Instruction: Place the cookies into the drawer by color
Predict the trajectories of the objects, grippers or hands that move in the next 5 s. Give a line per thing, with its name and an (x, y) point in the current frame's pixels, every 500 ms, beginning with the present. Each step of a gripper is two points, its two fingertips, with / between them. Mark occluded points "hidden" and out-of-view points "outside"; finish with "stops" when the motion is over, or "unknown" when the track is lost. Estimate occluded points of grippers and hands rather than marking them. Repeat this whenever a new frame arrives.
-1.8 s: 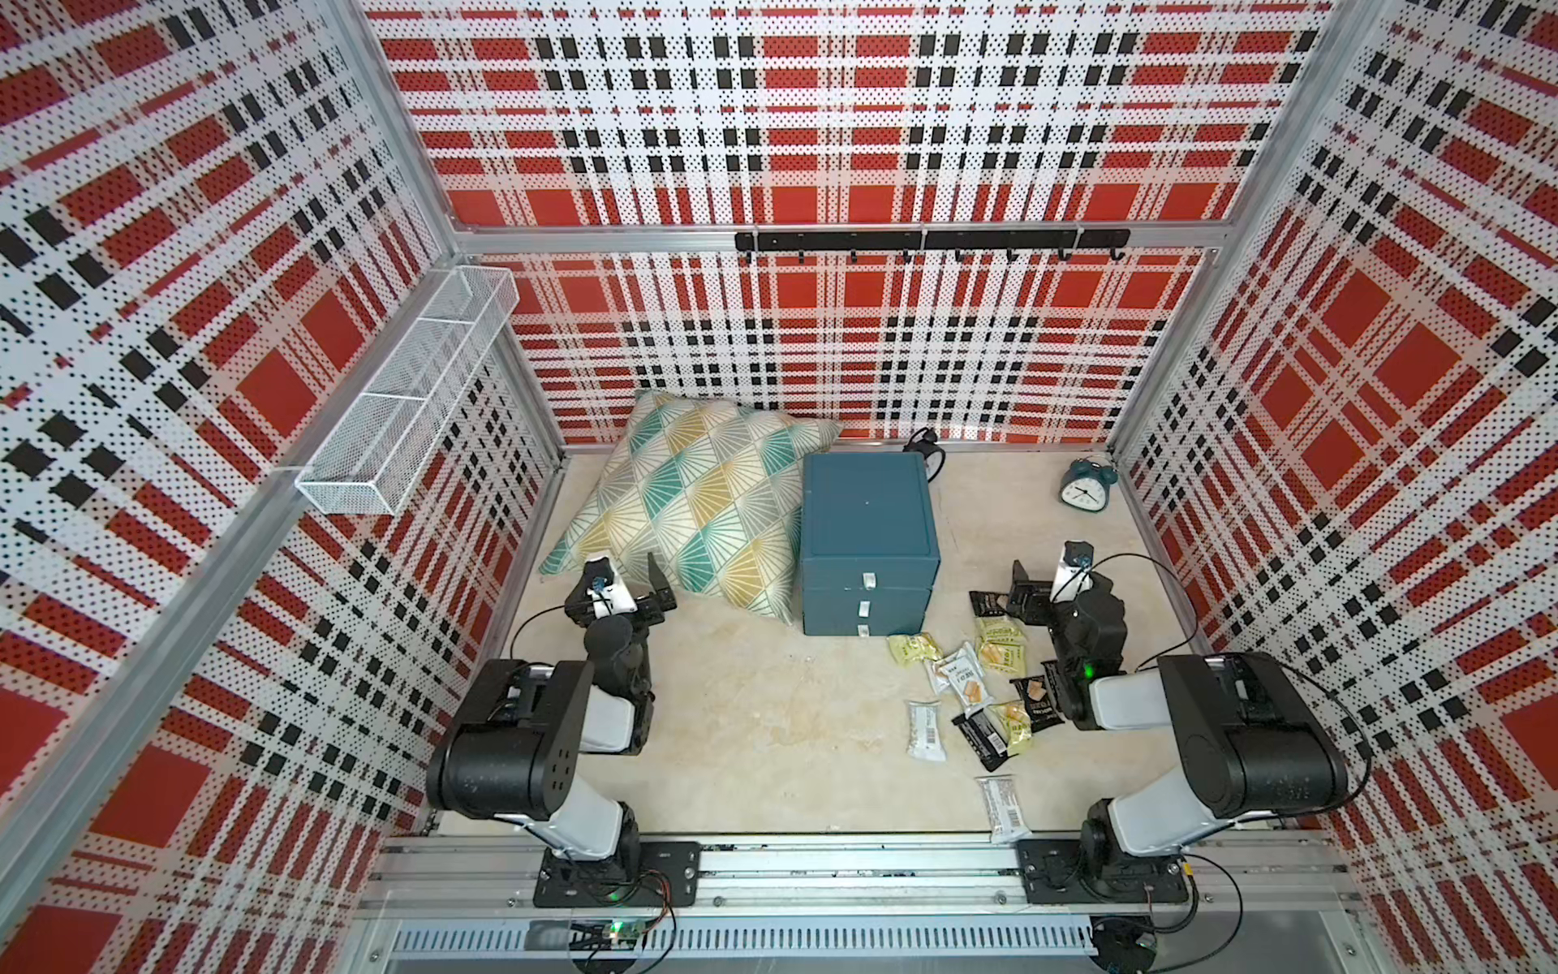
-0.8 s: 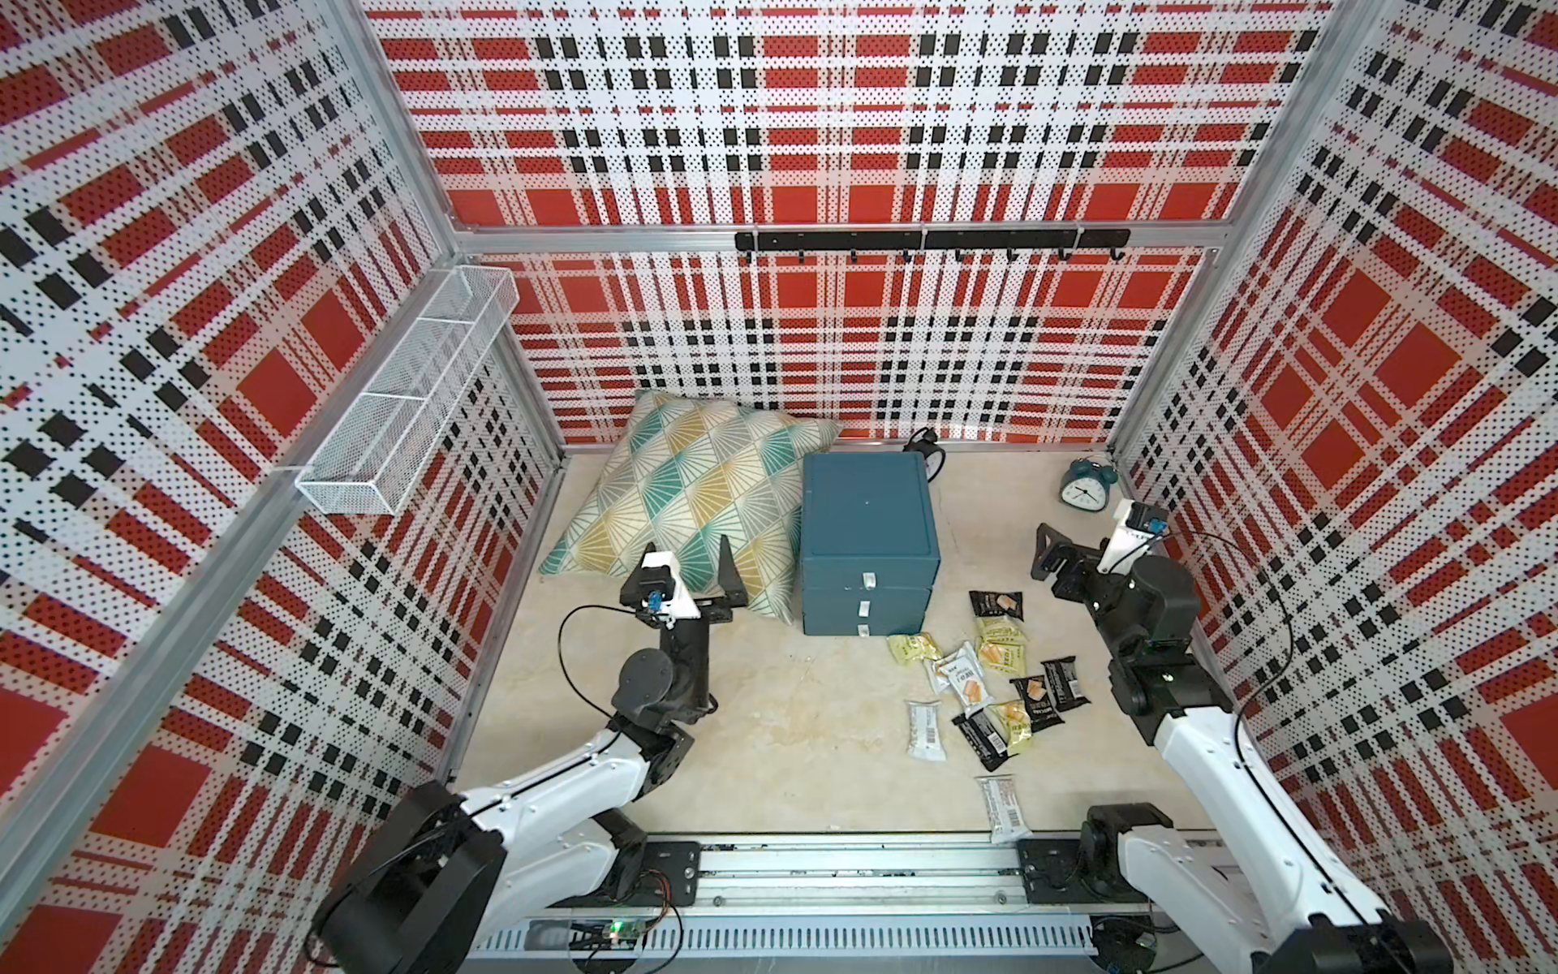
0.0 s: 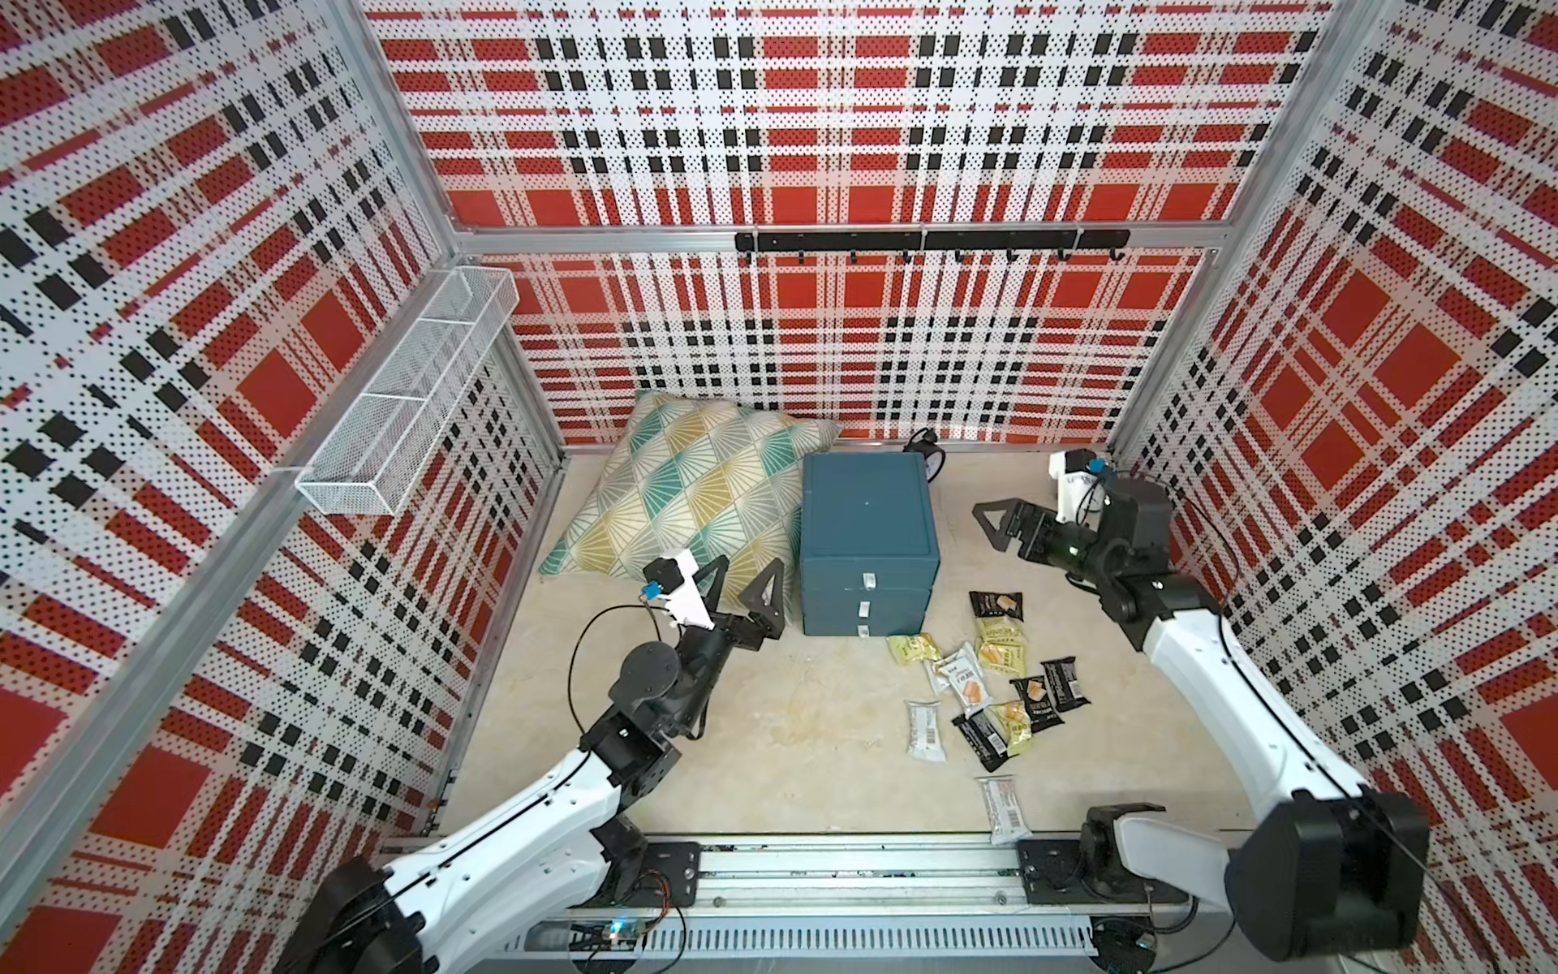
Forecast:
teal drawer cabinet: (869, 543) (865, 541) (841, 534) (818, 538) (818, 538) (818, 538) (818, 538) (818, 538) (819, 538) (828, 541) (833, 543)
patterned cushion: (699, 499) (693, 499) (662, 500) (633, 504) stops
robot's left gripper: (724, 558)/(778, 561) (723, 567)/(770, 564) (701, 567)/(746, 557) (725, 574)/(767, 568) (759, 572)/(803, 573) (759, 567)/(799, 563) (760, 567)/(800, 563) (760, 566)/(800, 562) (759, 565)/(799, 562) (755, 565)/(796, 565) (769, 565)/(824, 570)
robot's right gripper: (974, 509)/(1015, 520) (910, 491)/(944, 501) (839, 465)/(871, 469) (858, 480)/(909, 479) (901, 558)/(942, 560) (851, 579)/(876, 580) (842, 559)/(862, 561) (840, 565)/(852, 566) (847, 574)/(851, 574) (879, 609)/(884, 609) (884, 618)/(922, 620)

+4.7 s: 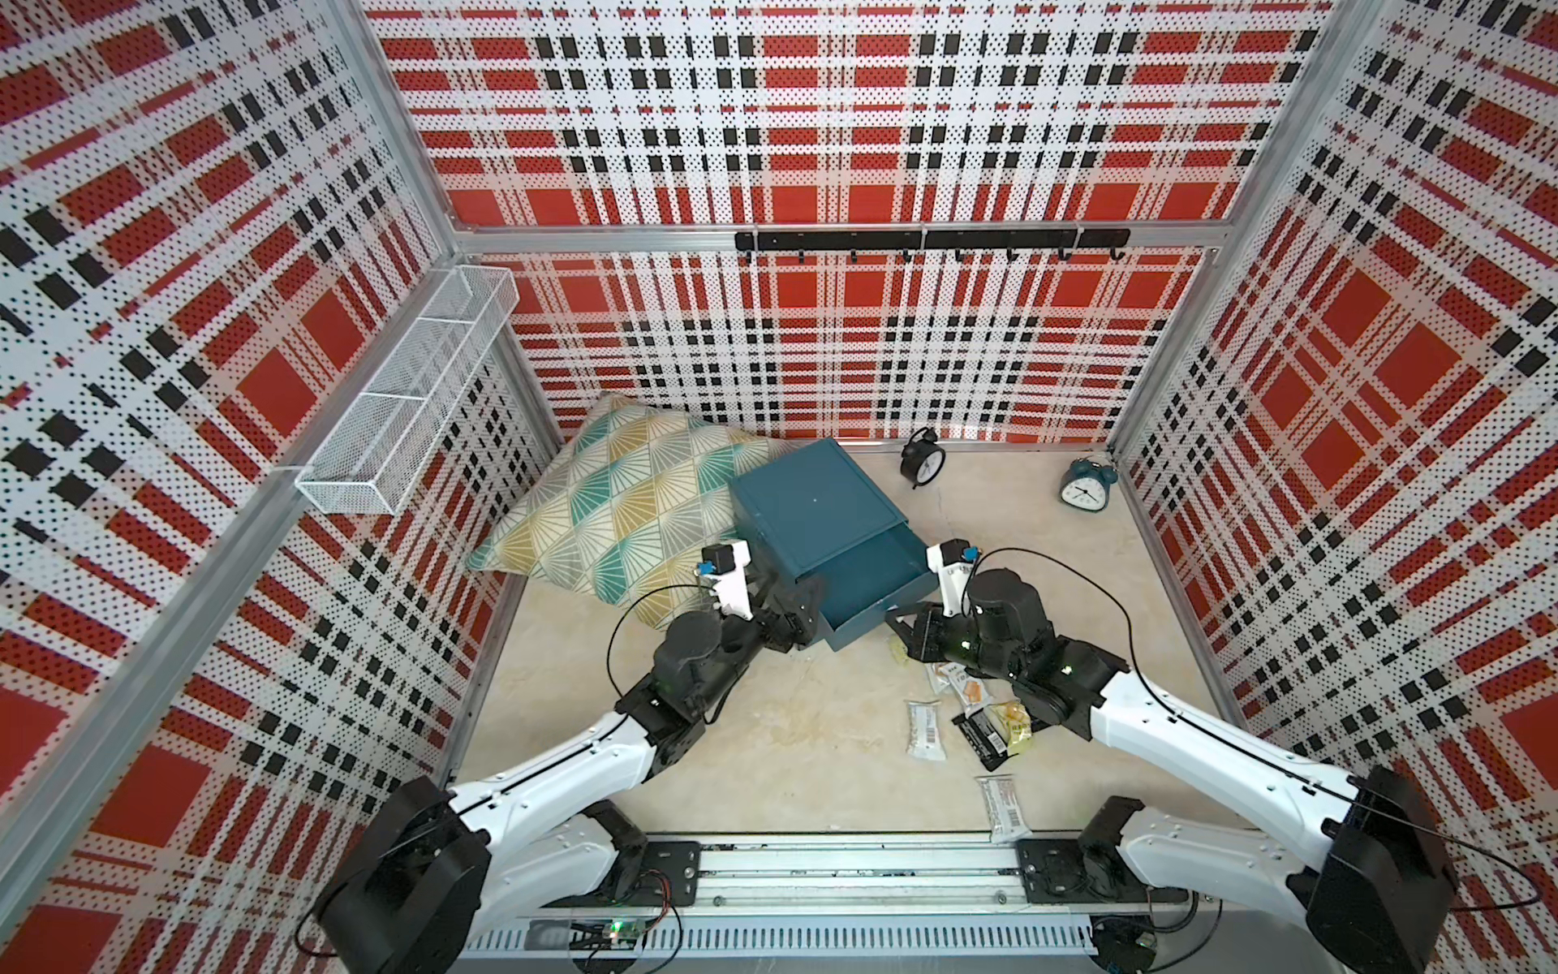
teal drawer cabinet: (833, 543) (833, 543) (851, 527) (854, 524) (854, 524) (854, 524) (854, 524) (853, 523) (848, 514) (840, 494) (840, 494)
robot's left gripper: (775, 572)/(822, 578) (764, 558)/(822, 562) (783, 524)/(835, 525) (792, 528)/(851, 533) (796, 509)/(858, 522) (791, 503)/(852, 516) (827, 513)/(862, 525) (874, 542)/(880, 546) (857, 527)/(862, 529) (877, 500)/(901, 510) (823, 536)/(885, 556)
robot's right gripper: (889, 615)/(894, 616) (891, 615)/(941, 618) (920, 621)/(978, 628) (934, 630)/(993, 638) (937, 643)/(996, 651) (939, 646)/(998, 654) (943, 648)/(1002, 656) (945, 652)/(1004, 660) (942, 660)/(1000, 669) (943, 664)/(992, 670) (947, 686)/(984, 689)

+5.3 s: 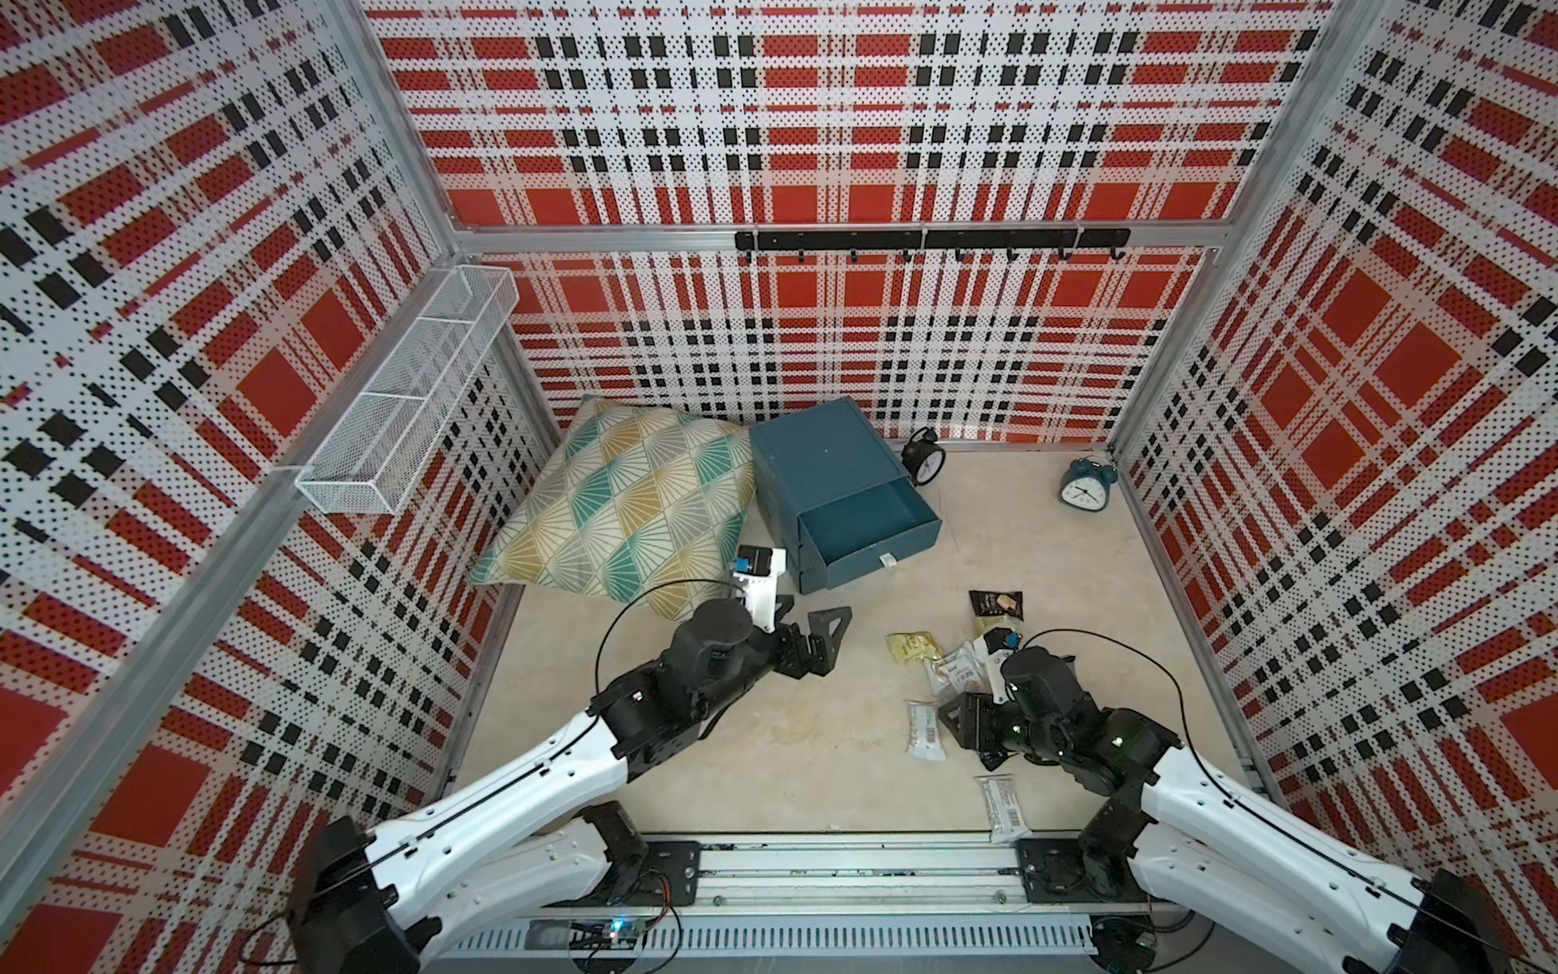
white cookie packet: (925, 730) (925, 730) (925, 728) (931, 701) (920, 627) (882, 554) (857, 539) stops
robot's left gripper: (793, 600)/(850, 613) (775, 629)/(828, 643) (775, 619)/(828, 636) (778, 616)/(829, 639) (768, 615)/(815, 641) (770, 619)/(817, 646) (779, 625)/(826, 653) (802, 628)/(852, 655) (859, 652)/(911, 694) (835, 633)/(885, 661) (843, 640)/(888, 670)
robot's right gripper: (939, 715)/(966, 716) (937, 758)/(958, 759) (926, 760)/(943, 761) (935, 743)/(938, 743) (918, 653)/(921, 652) (872, 570)/(875, 569) (840, 550)/(856, 548) (864, 569)/(895, 564) (937, 640)/(968, 642) (945, 674)/(992, 677) (944, 688)/(987, 690)

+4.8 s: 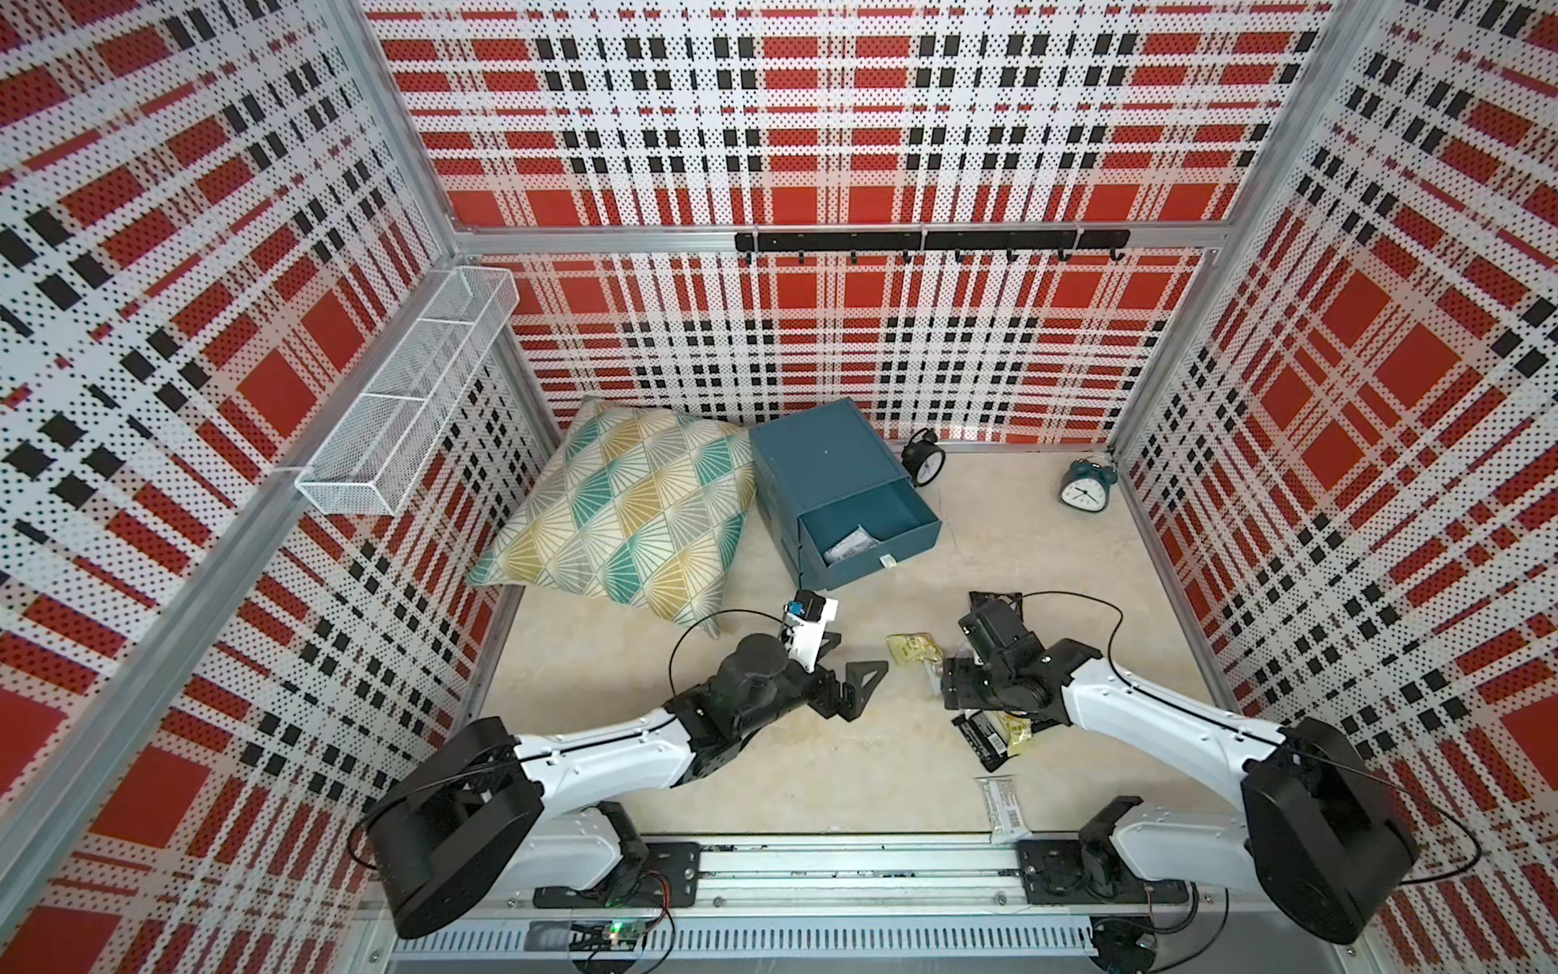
white and orange cookie packet: (966, 679) (966, 678) (964, 669) (957, 639) (924, 593) (891, 548) (875, 520) stops
robot's left gripper: (839, 638)/(886, 666) (845, 644)/(889, 674) (846, 639)/(892, 672) (827, 632)/(876, 666) (819, 627)/(868, 660) (818, 626)/(867, 660) (817, 627)/(866, 660) (842, 646)/(890, 686) (907, 679)/(945, 719) (971, 755)/(1020, 787) (990, 776)/(1036, 797)
robot's right gripper: (943, 685)/(990, 687) (945, 693)/(980, 693) (946, 683)/(973, 683) (940, 643)/(966, 645) (915, 556)/(942, 557) (887, 500)/(916, 499) (869, 506)/(916, 504) (906, 548)/(965, 549) (959, 624)/(1024, 639) (1022, 627)/(1090, 660) (1041, 627)/(1110, 666)

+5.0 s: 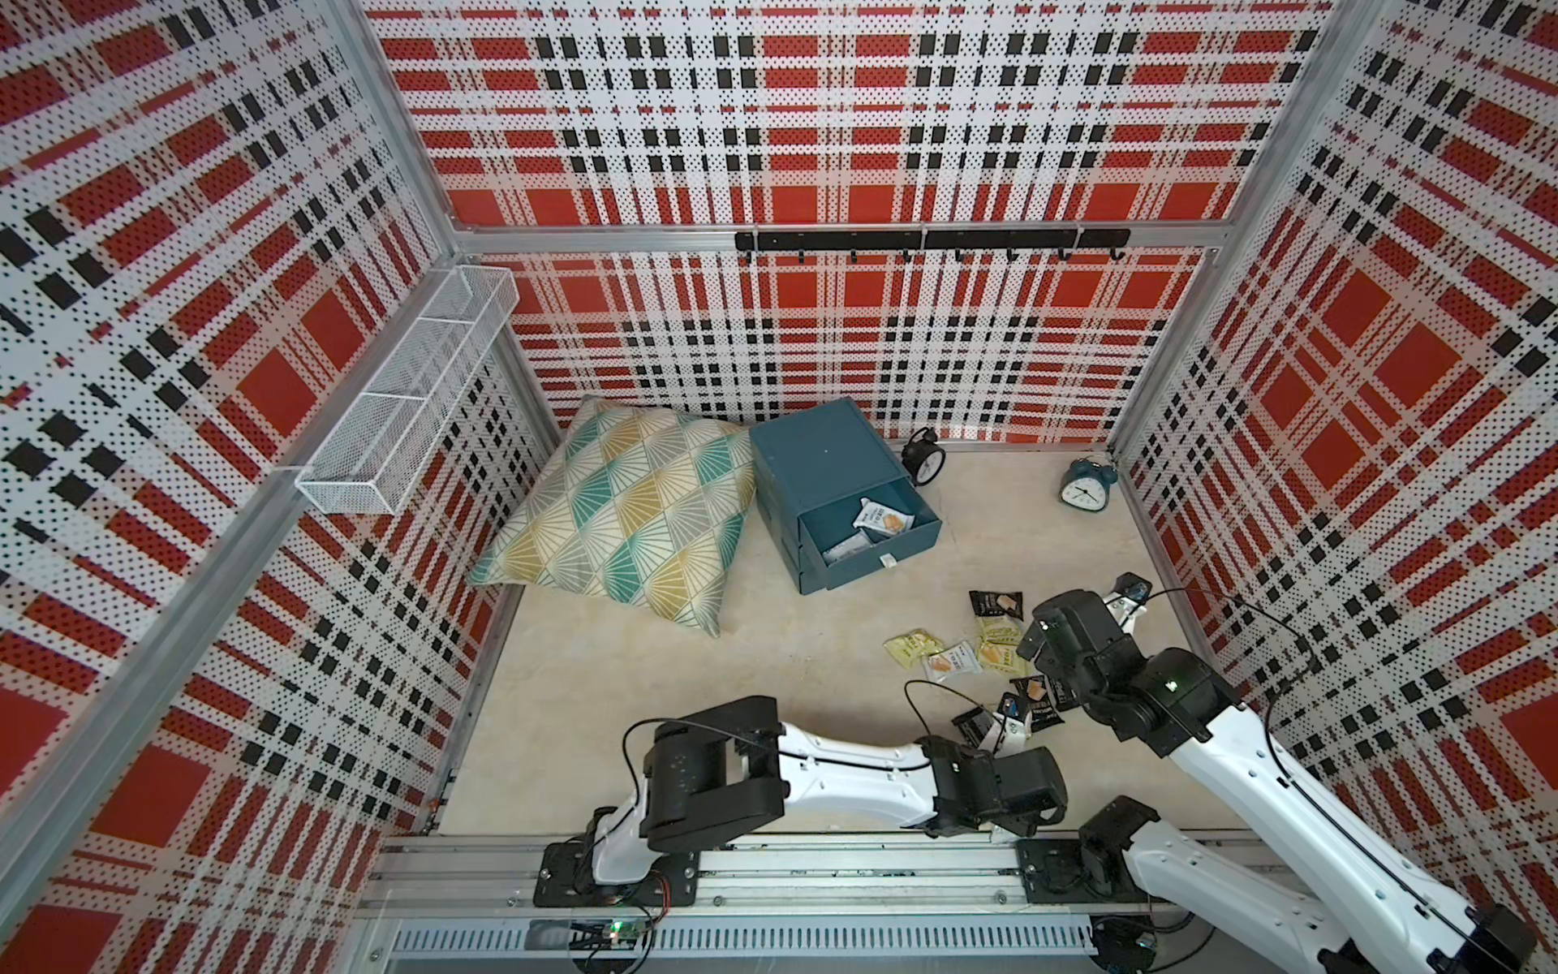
robot's left gripper: (990, 776)/(1036, 797) (975, 778)/(1017, 796) (928, 746)/(963, 759) (878, 720)/(932, 740) (862, 732)/(926, 753) (873, 738)/(898, 745) (859, 689)/(885, 694) (854, 572)/(882, 575) (819, 508)/(846, 509) (835, 513)/(863, 516) (829, 509)/(897, 521)
robot's right gripper: (1041, 627)/(1110, 666) (1056, 630)/(1122, 673) (1046, 631)/(1112, 673) (1027, 633)/(1093, 667) (1007, 639)/(1068, 664) (991, 647)/(1046, 665) (959, 657)/(1004, 664) (936, 664)/(971, 660) stops

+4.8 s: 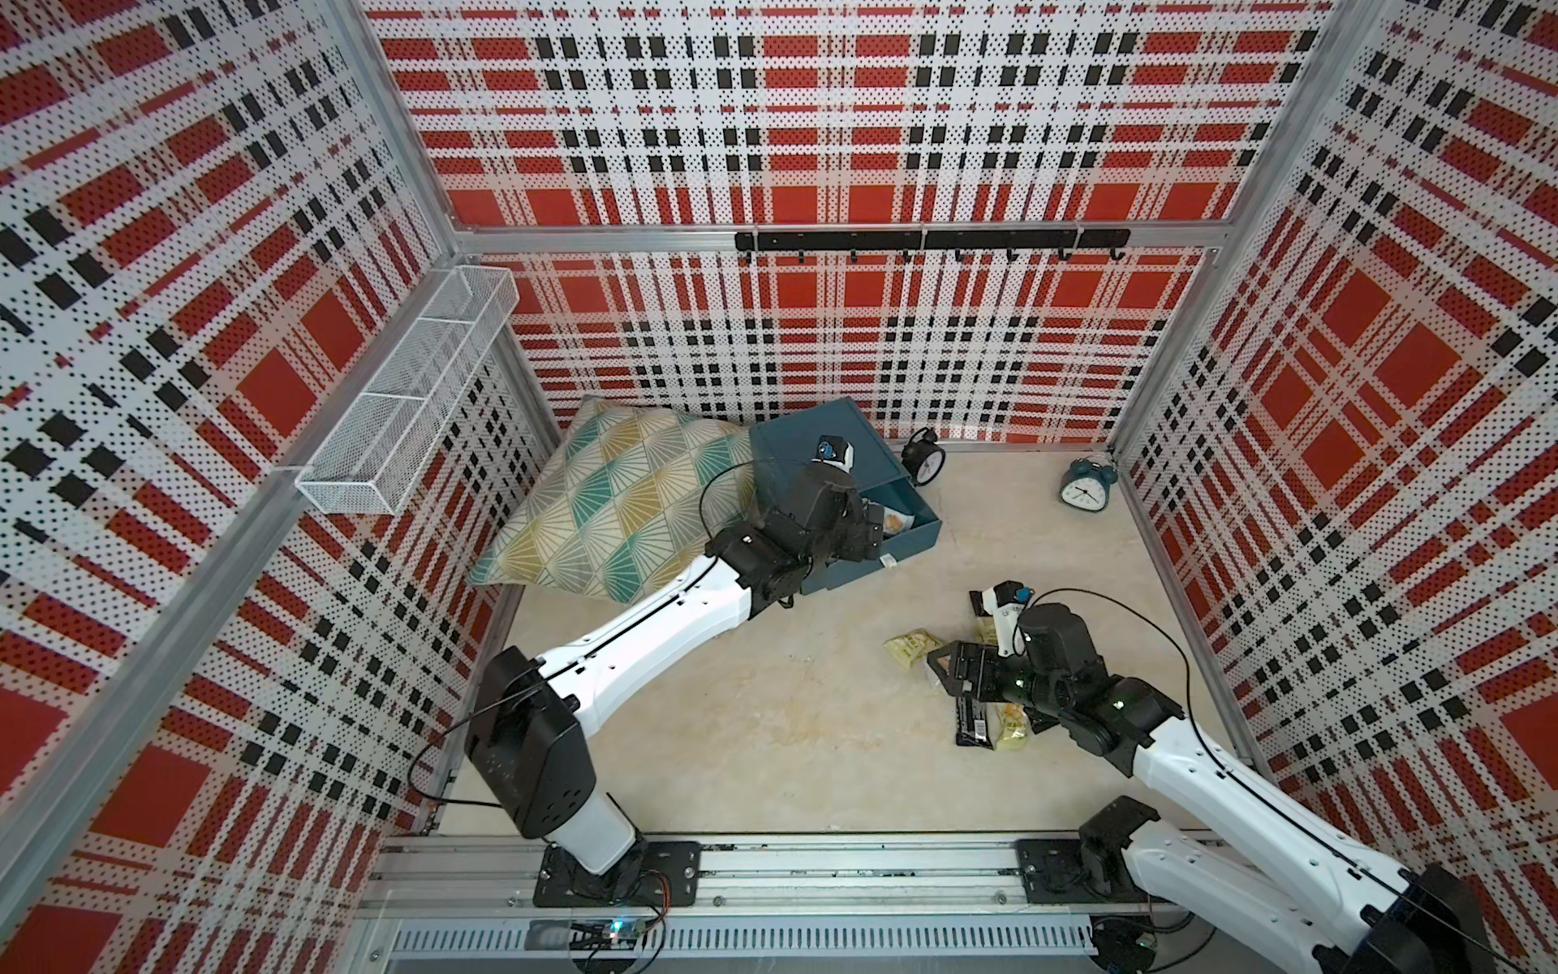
white and orange cookie packet: (949, 662) (948, 663) (946, 664) (942, 662) (937, 657) (930, 657) (927, 657) (921, 659) (921, 656) (931, 626) (932, 572)
robot's left gripper: (825, 510)/(882, 518) (823, 555)/(889, 574) (811, 609)/(871, 638) (856, 627)/(911, 662) (860, 628)/(914, 663) (846, 616)/(903, 645) (830, 609)/(887, 633) (830, 609)/(887, 633) (831, 609)/(888, 634) (822, 608)/(880, 632) (790, 596)/(849, 613)
robot's right gripper: (928, 659)/(975, 662) (935, 656)/(967, 660) (948, 659)/(976, 666) (966, 665)/(989, 676) (951, 657)/(966, 665) (955, 652)/(957, 654) (949, 637)/(966, 645) (934, 641)/(946, 647) (936, 646)/(938, 647) (947, 628)/(949, 629) (945, 563)/(947, 563)

